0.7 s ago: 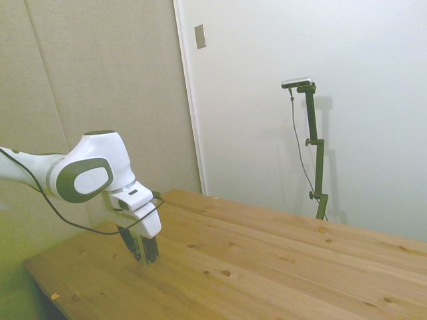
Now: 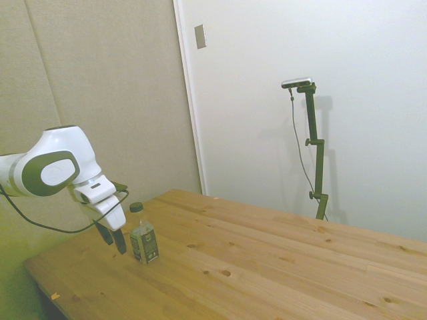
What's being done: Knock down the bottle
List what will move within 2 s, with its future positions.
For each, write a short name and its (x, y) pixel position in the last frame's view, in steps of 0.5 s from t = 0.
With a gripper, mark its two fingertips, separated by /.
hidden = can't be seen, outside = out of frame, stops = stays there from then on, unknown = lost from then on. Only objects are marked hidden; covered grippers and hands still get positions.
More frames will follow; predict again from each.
clear bottle with green label: (143, 237) (143, 237) (143, 236) (150, 233) (163, 229)
gripper: (122, 247)/(110, 238) (115, 226)/(110, 221) (122, 217)/(120, 215) (140, 209)/(140, 209) (163, 197)/(163, 197)

